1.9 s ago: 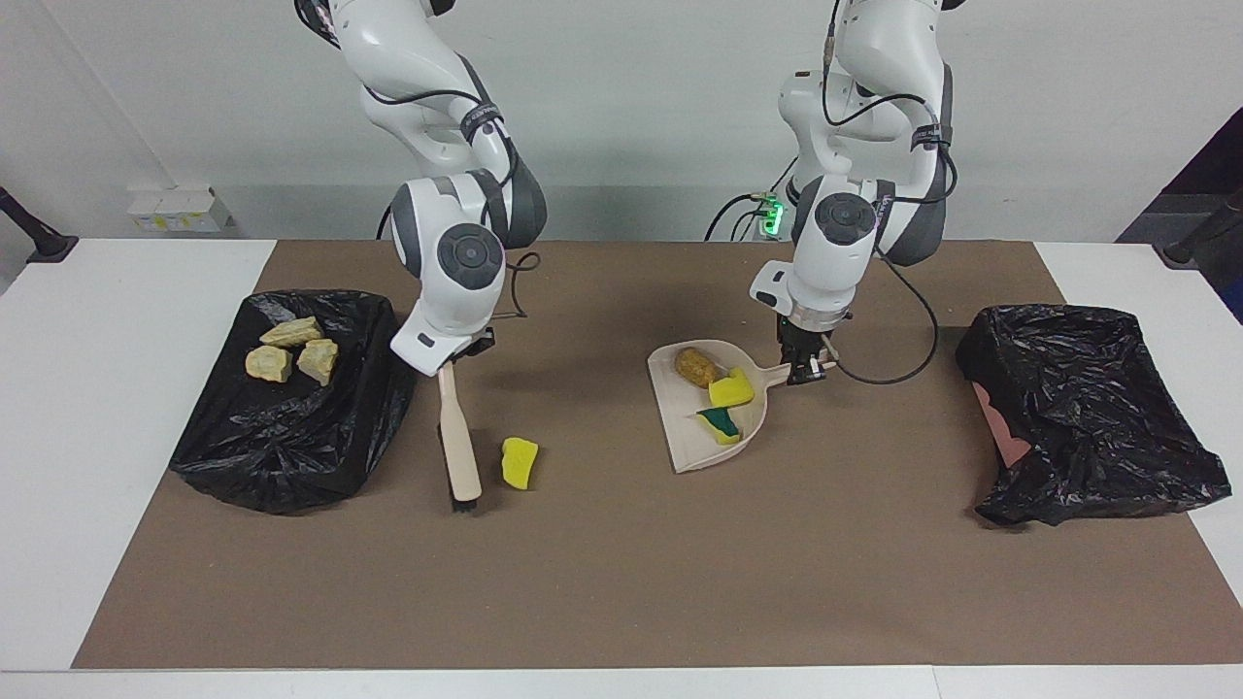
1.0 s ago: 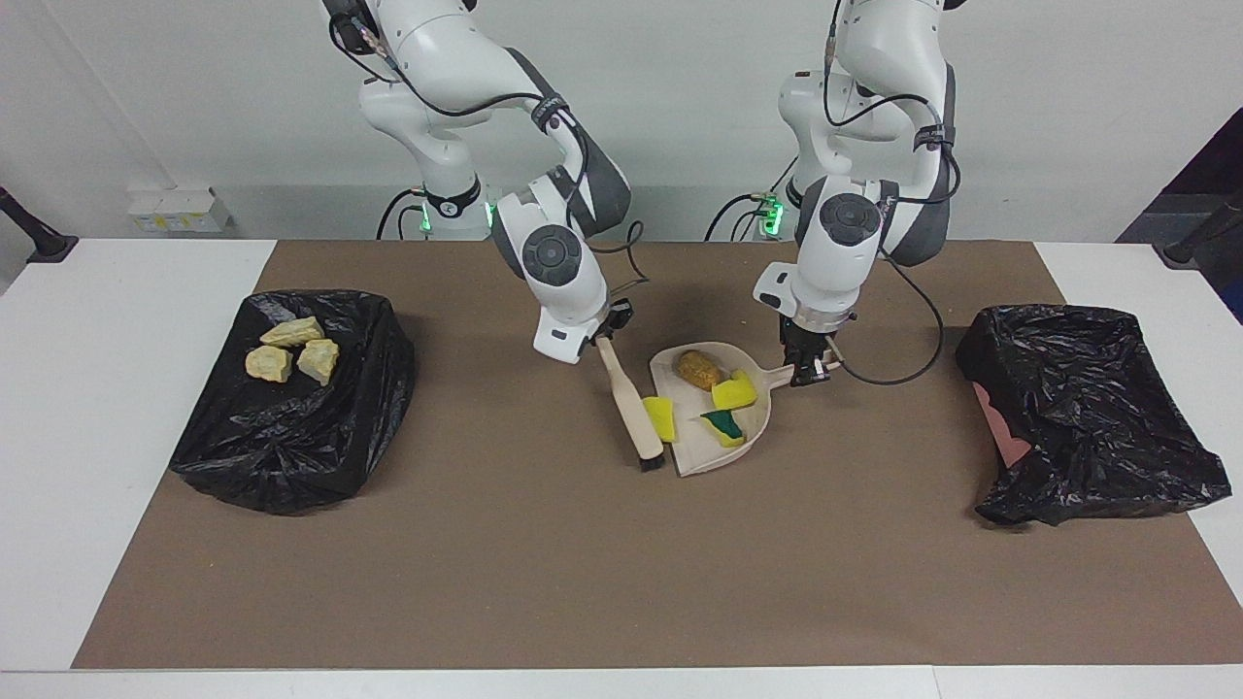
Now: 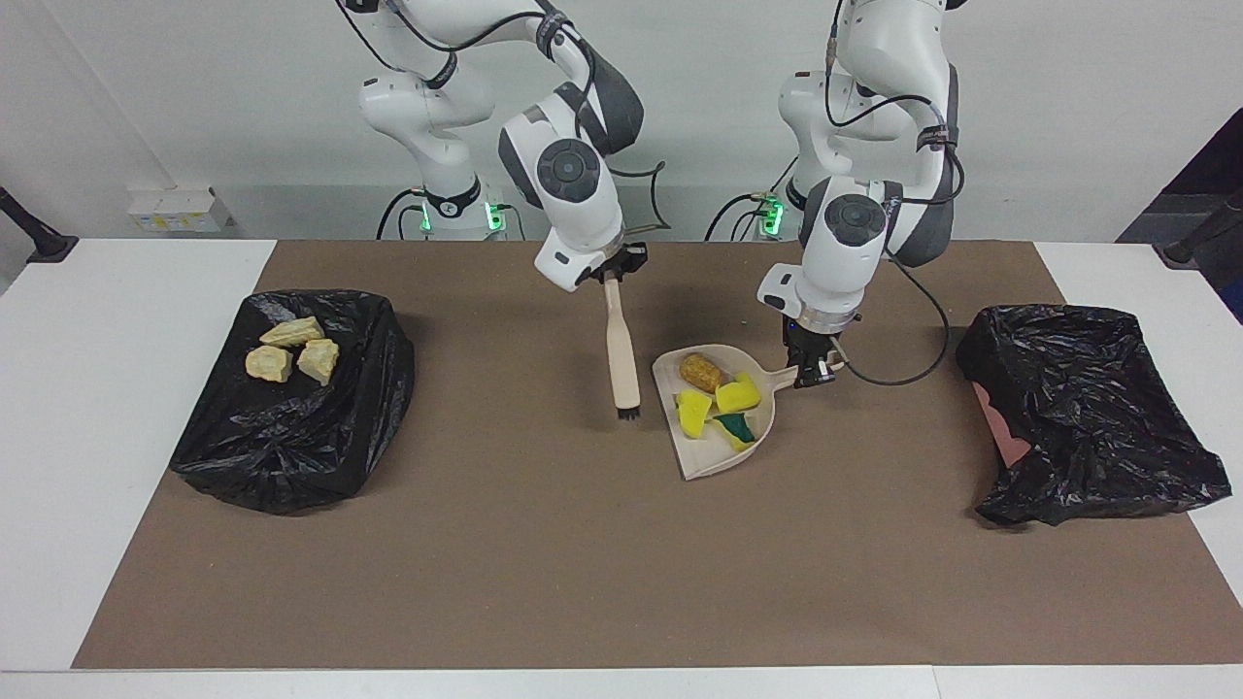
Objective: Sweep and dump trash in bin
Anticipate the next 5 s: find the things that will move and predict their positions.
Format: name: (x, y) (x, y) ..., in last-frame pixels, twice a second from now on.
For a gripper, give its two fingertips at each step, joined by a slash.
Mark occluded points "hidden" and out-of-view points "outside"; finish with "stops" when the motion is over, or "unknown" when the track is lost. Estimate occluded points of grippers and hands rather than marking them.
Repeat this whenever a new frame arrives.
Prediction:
beige hand brush: (620, 349) (632, 299) (649, 287) stops
beige dustpan: (715, 406) (720, 409) (764, 410) (867, 393) (985, 363) (1082, 349) (1114, 365) (1132, 358) (1155, 349) (1177, 342) (1189, 339)
yellow sponge piece: (693, 412) (699, 415) (742, 415) (842, 397) (960, 369) (1059, 353) (1085, 372) (1097, 366) (1104, 366) (1108, 380) (1109, 391)
yellow sponge piece: (738, 394) (744, 396) (787, 395) (887, 379) (1001, 349) (1097, 330) (1129, 347) (1147, 341) (1151, 336) (1129, 341) (1109, 353)
green and yellow sponge piece: (732, 431) (738, 433) (785, 434) (891, 418) (1015, 386) (1121, 365) (1149, 384) (1160, 380) (1172, 377) (1182, 377) (1193, 376)
brown bread roll: (703, 371) (708, 374) (748, 374) (842, 357) (950, 330) (1037, 317) (1063, 335) (1079, 329) (1078, 331) (1059, 346) (1049, 355)
robot's left gripper: (792, 372)/(800, 386) (793, 372)/(801, 386) (832, 378)/(841, 392) (952, 349)/(963, 364) (1064, 315)/(1079, 328) (1160, 289)/(1179, 301) (1202, 305)/(1220, 318) (1228, 302)/outside outside outside outside
robot's right gripper: (603, 282)/(618, 279) (633, 234)/(648, 234) (636, 232)/(649, 231) (642, 244)/(655, 244) (636, 244)/(661, 243) (623, 256)/(669, 254) (592, 291)/(643, 291) (552, 305)/(607, 308) (447, 316)/(509, 318) (343, 301)/(409, 303) (314, 254)/(381, 258)

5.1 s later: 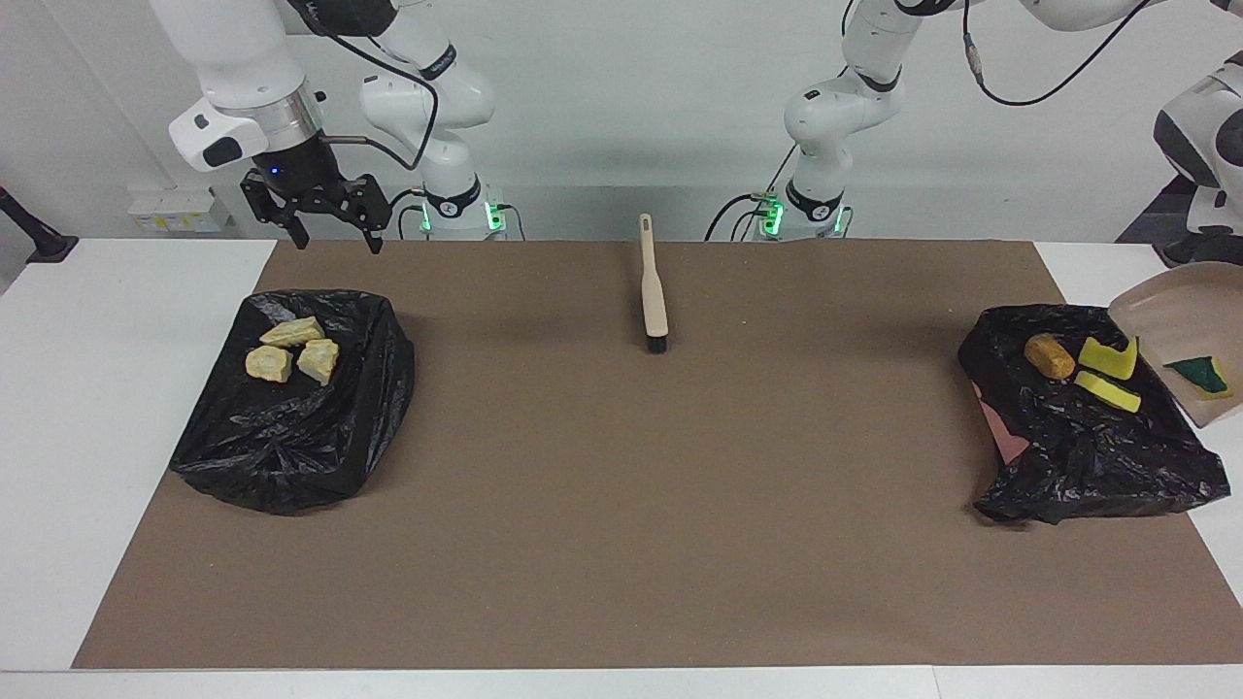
beige dustpan: (1193, 338) (1198, 331) (1194, 329) (1098, 364) (958, 417) (836, 468) (765, 486) (726, 486) (704, 484) (688, 482) (688, 482)
green and yellow sponge piece: (1198, 375) (1160, 398) (1152, 403) stops
robot's left gripper: outside outside outside (1193, 285)/(1212, 299) (1010, 340)/(1029, 352) (858, 381)/(877, 388) (755, 400)/(774, 403) (711, 403)/(729, 404) (684, 401)/(702, 402) (677, 404)/(717, 407) (750, 403)/(808, 405)
robot's right gripper: (306, 245)/(374, 250) (285, 236)/(353, 242) (271, 226)/(336, 234) (272, 227)/(337, 235) (259, 232)/(330, 234) stops

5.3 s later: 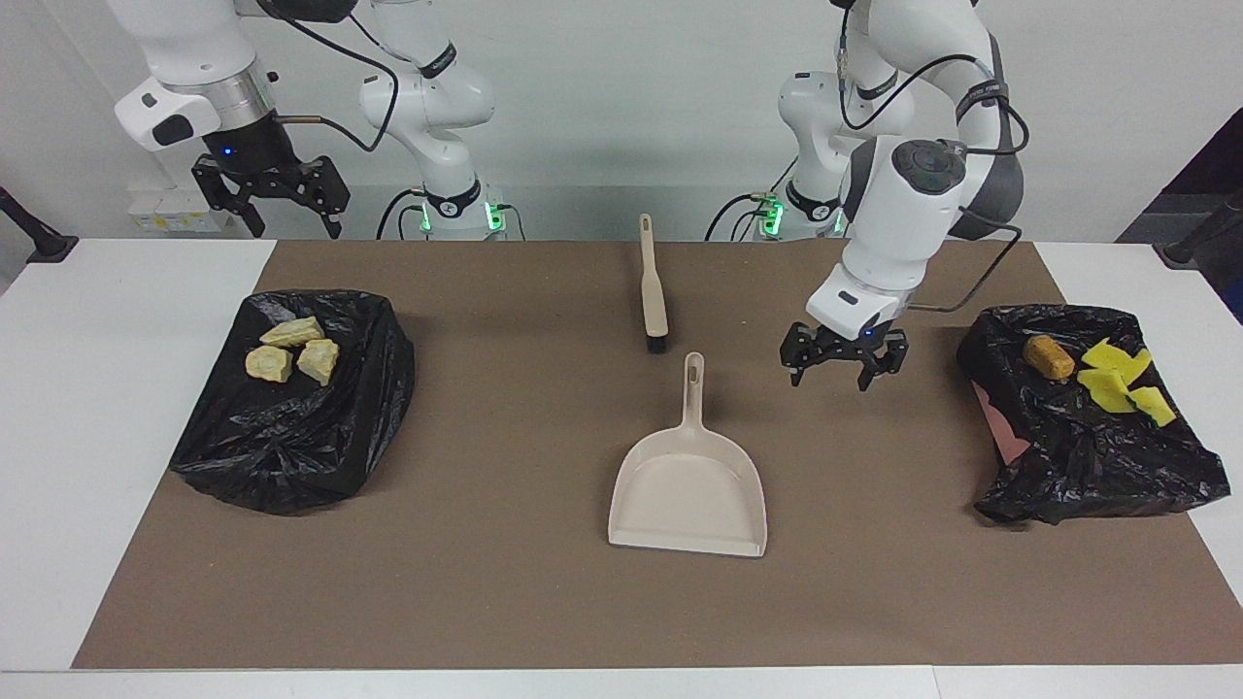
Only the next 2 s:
robot's left gripper: (799, 382)/(860, 386) (895, 334)/(963, 338) (939, 298)/(1011, 303) (954, 274)/(1027, 279) (971, 261)/(1044, 264)

